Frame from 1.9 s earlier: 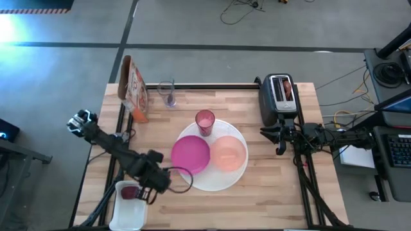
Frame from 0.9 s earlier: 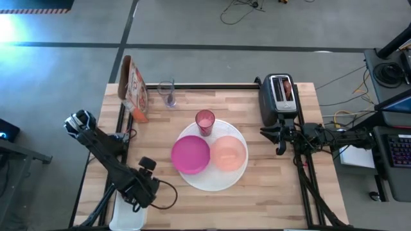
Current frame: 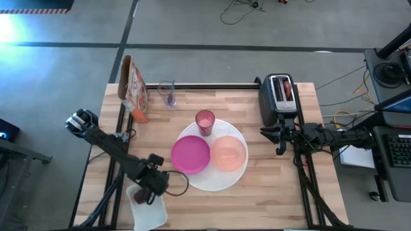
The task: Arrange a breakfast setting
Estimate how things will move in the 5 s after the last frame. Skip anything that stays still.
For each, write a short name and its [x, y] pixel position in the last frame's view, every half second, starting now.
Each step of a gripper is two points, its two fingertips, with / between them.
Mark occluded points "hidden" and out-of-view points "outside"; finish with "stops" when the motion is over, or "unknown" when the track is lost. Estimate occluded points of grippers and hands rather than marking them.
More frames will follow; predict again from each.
white rectangular tray: [146, 207] [169, 203] [195, 200] [216, 203] [221, 202] [228, 190] stops
dark red food item: [143, 195] [161, 196] [185, 195] [204, 195] [209, 190] [214, 179] [215, 179] [213, 183] stops
robot's left gripper: [155, 181]/[155, 181] [166, 177]/[166, 177] [192, 174]/[192, 174] [207, 177]/[207, 177] [216, 174]/[216, 174] [221, 160]/[221, 160] [220, 162]/[220, 162] [218, 165]/[219, 165] [217, 165]/[219, 168] [215, 166]/[216, 170] [195, 160]/[195, 164]

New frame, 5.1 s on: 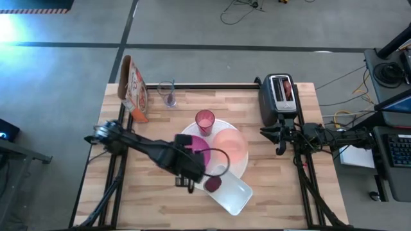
white rectangular tray: [228, 190] [228, 190] [228, 190] [228, 190] [228, 190] [228, 190] [228, 190] [228, 190] [228, 190] [232, 192] [242, 199]
dark red food item: [213, 184] [213, 184] [213, 184] [213, 184] [213, 184] [213, 184] [213, 184] [213, 184] [213, 184] [217, 187] [226, 195]
robot's left gripper: [190, 158]/[190, 162] [175, 160]/[175, 164] [181, 168]/[180, 172] [182, 171]/[181, 176] [181, 172]/[180, 176] stops
robot's right gripper: [261, 132]/[261, 130] [261, 131]/[261, 129] [262, 129]/[262, 127] [263, 125]/[263, 124] [255, 126]/[255, 125] [246, 143]/[247, 141] [245, 162]/[246, 160] [239, 181]/[241, 178] [240, 182]/[242, 178] [242, 184]/[243, 182] [250, 192]/[250, 192]

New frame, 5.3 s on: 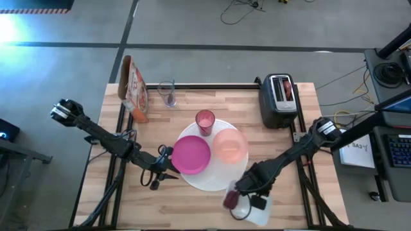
white rectangular tray: [248, 203] [265, 201] [265, 202] [265, 202] [265, 202] [265, 202] [265, 202] [265, 202] [265, 204] [271, 206] [280, 208]
dark red food item: [231, 200] [247, 196] [247, 197] [247, 197] [247, 197] [247, 197] [247, 197] [247, 197] [248, 197] [256, 195] [267, 194]
robot's right gripper: [264, 193]/[264, 193] [285, 196]/[285, 195] [277, 187]/[277, 187] [262, 183]/[262, 179] [254, 177]/[253, 171] [250, 179]/[248, 174] [247, 185]/[245, 180] [249, 186]/[246, 181] [248, 186]/[245, 183] [256, 187]/[256, 187] [276, 187]/[276, 186]

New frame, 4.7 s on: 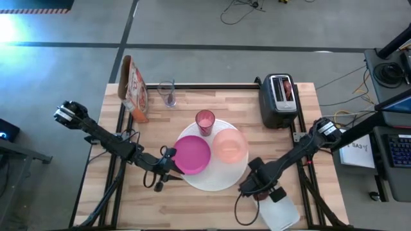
white rectangular tray: [275, 206] [284, 209] [289, 207] stops
dark red food item: [261, 194] [272, 194] [278, 193] [283, 192] stops
robot's left gripper: [185, 175]/[183, 179] [185, 175]/[183, 179] [185, 175]/[183, 179] [185, 175]/[183, 179] [185, 175]/[184, 179] [186, 175]/[185, 179] [186, 175]/[185, 179] [188, 170]/[187, 175] [190, 168]/[190, 173] [189, 171]/[188, 176] [187, 174]/[185, 178]
robot's right gripper: [266, 183]/[266, 183] [281, 187]/[281, 187] [291, 186]/[291, 186] [290, 186]/[290, 186] [288, 186]/[288, 185] [291, 187]/[291, 185] [289, 189]/[288, 187] [289, 190]/[288, 187] [290, 191]/[289, 186] [292, 187]/[292, 182] [290, 188]/[290, 183]

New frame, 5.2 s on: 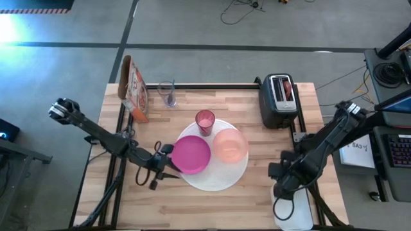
robot's left gripper: [182, 173]/[180, 177] [172, 154]/[171, 158] [171, 143]/[171, 147] [171, 141]/[171, 146] [174, 142]/[174, 146] [173, 134]/[174, 139] [171, 121]/[173, 124] [161, 108]/[163, 111] [165, 105]/[165, 109] [171, 100]/[171, 104] [168, 94]/[169, 97]
robot's right gripper: [277, 182]/[278, 177] [264, 142]/[266, 137] [268, 131]/[271, 127] [269, 129]/[272, 126] [265, 135]/[267, 132] [261, 144]/[263, 140] [262, 141]/[263, 136] stops

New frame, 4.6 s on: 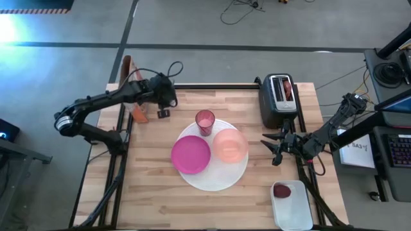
clear plastic cup: [167, 94] [167, 94] [167, 94] [168, 93] [176, 89] [183, 88] [187, 88] [189, 90] [191, 91] stops
robot's left gripper: [170, 98]/[170, 102] [168, 92]/[169, 95] [169, 91]/[171, 97] [169, 96]/[170, 97] [176, 94]/[176, 94] [183, 94]/[183, 94] [186, 94]/[186, 94] [188, 95]/[188, 95] [195, 93]/[195, 93] [195, 95]/[195, 95] [195, 96]/[195, 96]

